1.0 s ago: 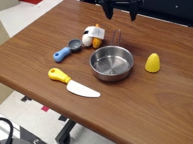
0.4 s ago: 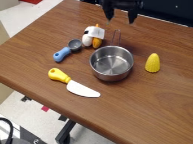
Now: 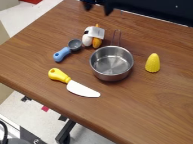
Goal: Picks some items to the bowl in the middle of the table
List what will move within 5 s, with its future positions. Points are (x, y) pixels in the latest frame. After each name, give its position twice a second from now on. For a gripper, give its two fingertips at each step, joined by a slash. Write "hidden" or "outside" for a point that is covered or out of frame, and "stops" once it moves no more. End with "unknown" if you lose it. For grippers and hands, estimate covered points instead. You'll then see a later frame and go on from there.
white and orange plush sushi: (93, 37) (93, 37) (93, 37) (93, 37) (89, 34) (91, 30) (95, 16) (104, 33) (117, 51) (112, 55) (109, 60)
black robot gripper: (87, 11)/(107, 15) (84, 21)/(103, 25) (80, 32)/(99, 35) (81, 39)/(99, 42) (79, 40)/(95, 44) (82, 37)/(97, 40) (85, 21)/(100, 24) (91, 38)/(104, 43) (103, 54)/(115, 61) (96, 56)/(111, 64) (90, 47)/(108, 55)

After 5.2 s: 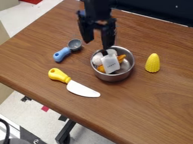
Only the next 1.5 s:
black robot gripper: (87, 43)/(106, 49) (93, 35)/(112, 41) (103, 25)/(123, 30) (111, 23)/(132, 27)

